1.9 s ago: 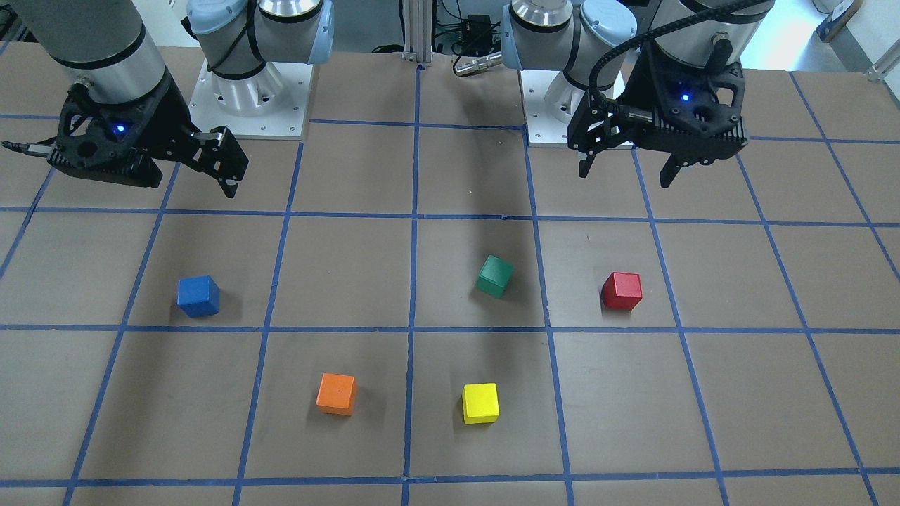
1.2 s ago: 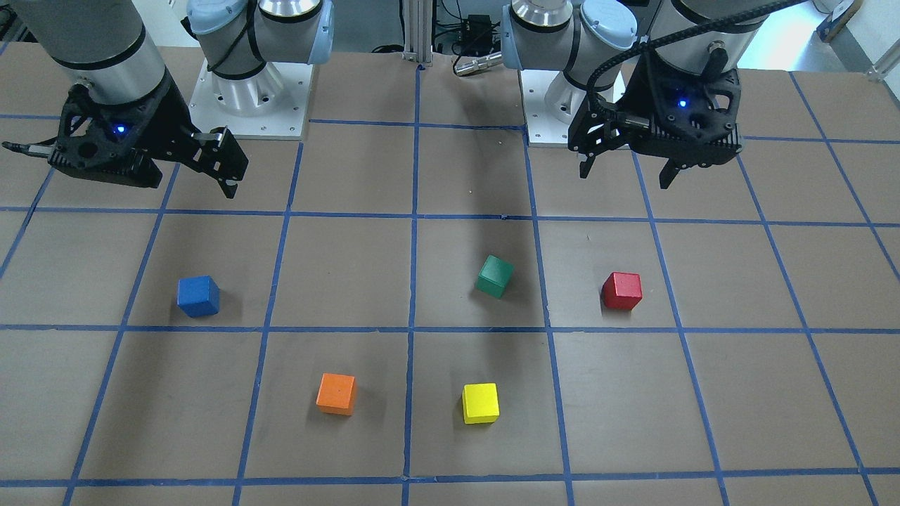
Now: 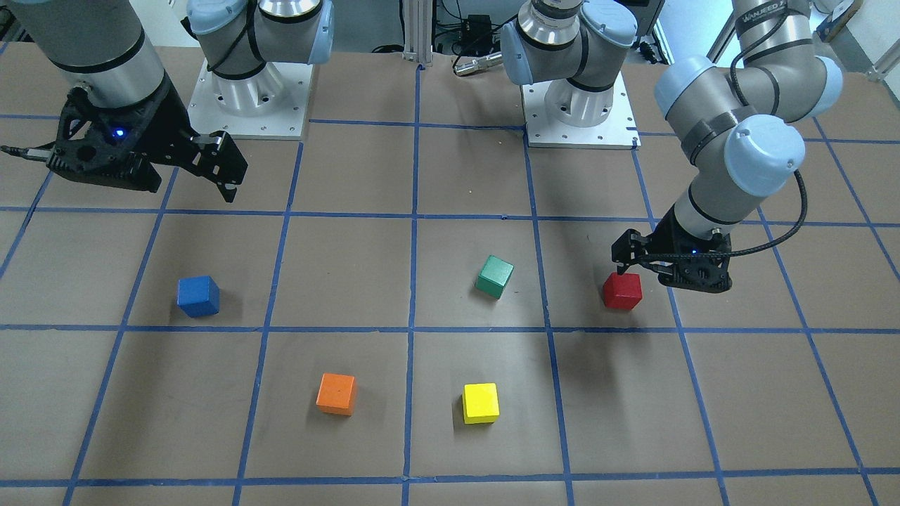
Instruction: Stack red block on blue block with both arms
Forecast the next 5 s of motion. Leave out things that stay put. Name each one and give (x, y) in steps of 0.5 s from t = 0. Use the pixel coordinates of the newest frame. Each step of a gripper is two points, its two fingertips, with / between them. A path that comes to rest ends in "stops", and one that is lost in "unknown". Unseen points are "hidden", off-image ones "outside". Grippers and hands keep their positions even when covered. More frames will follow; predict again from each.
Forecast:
red block: (622, 291) (622, 291) (616, 298) (610, 305) (517, 310) (449, 326) hidden (412, 332) stops
robot's left gripper: (672, 278)/(621, 271) (650, 286)/(602, 278) (643, 303)/(608, 297) (624, 313)/(593, 308) (533, 317)/(501, 314) (460, 332)/(428, 329) (432, 345)/(402, 341) (430, 339)/(399, 335) (452, 333)/(397, 328) (534, 297)/(474, 287) (617, 230)/(552, 218)
robot's right gripper: (230, 197)/(161, 188) (230, 198)/(160, 189) (231, 198)/(162, 189) (232, 198)/(164, 189) (230, 198)/(161, 188) (226, 198)/(157, 188) (226, 200)/(157, 191) (231, 208)/(164, 198) (241, 239)/(177, 230) (274, 271)/(211, 266) (345, 299)/(285, 300)

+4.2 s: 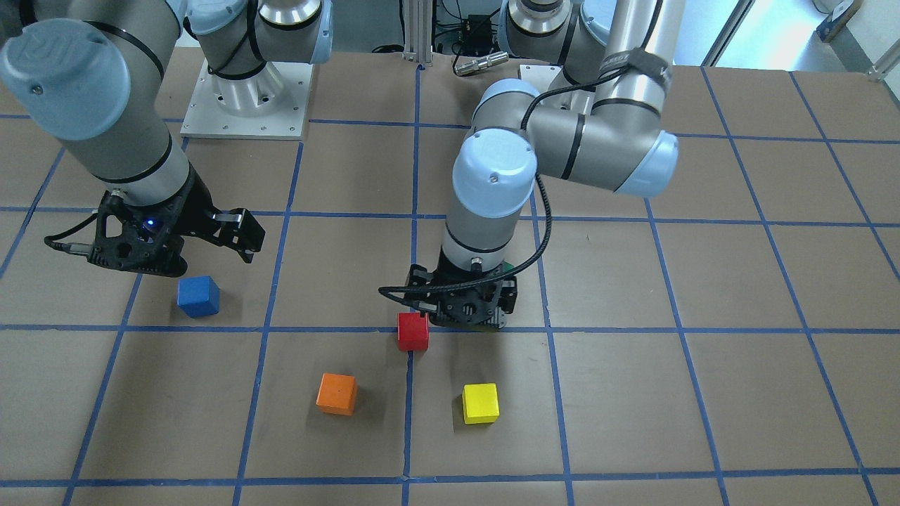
red block: (412, 332) (412, 332) (412, 332) (412, 332) (412, 332) (412, 332) (412, 332) (412, 332) (394, 329) (343, 320) (290, 311)
robot's left gripper: (482, 321)/(424, 314) (576, 266)/(514, 253) (632, 213)/(565, 201) (650, 207)/(579, 195) (643, 202)/(574, 189) (646, 193)/(576, 181) stops
robot's right gripper: (249, 255)/(184, 247) (307, 286)/(246, 285) (371, 305)/(311, 308) (419, 313)/(362, 317) (427, 319)/(374, 323) (432, 323)/(380, 328) (435, 325)/(384, 329) (432, 327)/(389, 330) (426, 328)/(396, 330) (395, 317)/(362, 318) (309, 308)/(274, 307)

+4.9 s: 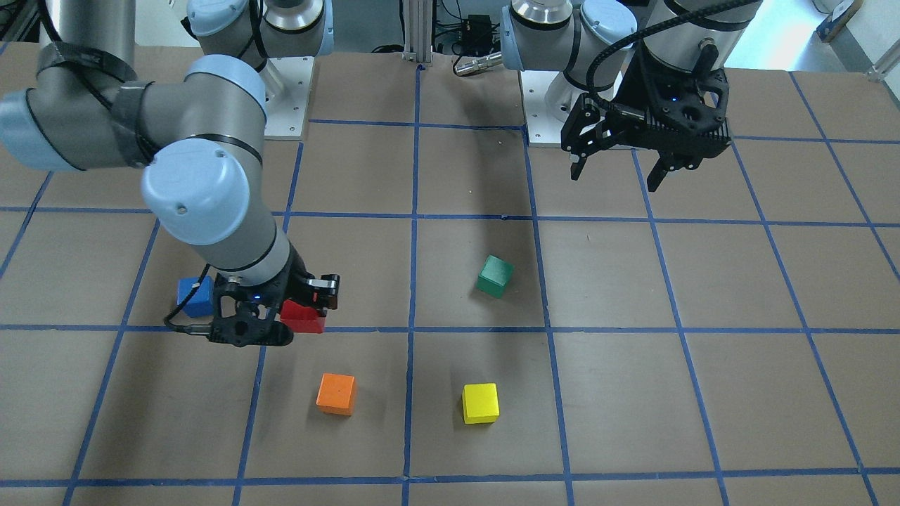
red block: (302, 313) (234, 299) (185, 290) (175, 292) (178, 290) (181, 288) stops
robot's right gripper: (325, 310)/(290, 308) (246, 294)/(211, 296) (205, 282)/(171, 289) (192, 287)/(159, 295) (197, 284)/(165, 291) (201, 281)/(169, 288) (200, 280)/(168, 287) (199, 276)/(167, 283) (203, 275)/(171, 282) (202, 277)/(171, 284) (208, 275)/(164, 284)

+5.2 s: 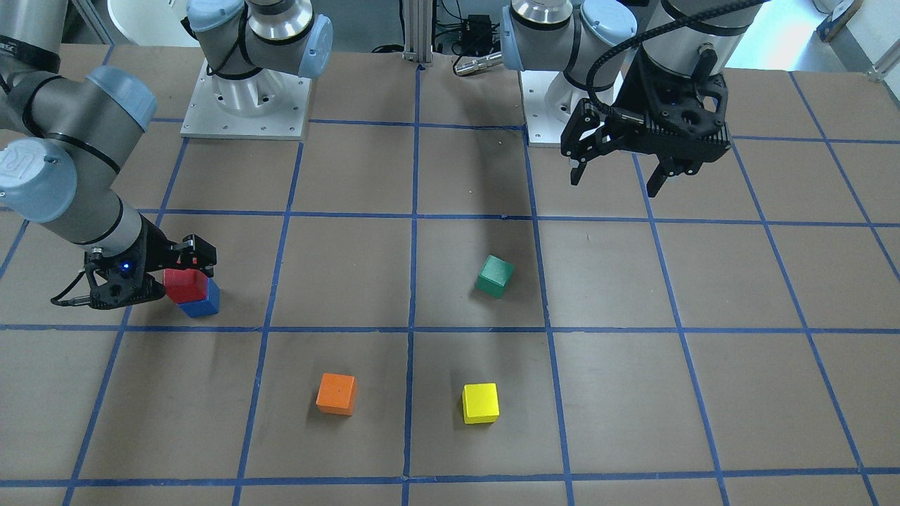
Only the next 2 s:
robot's right gripper: (209, 273)/(158, 284) (194, 275)/(136, 286) (166, 257)/(102, 266) (208, 217)/(137, 218) (241, 194)/(170, 190)

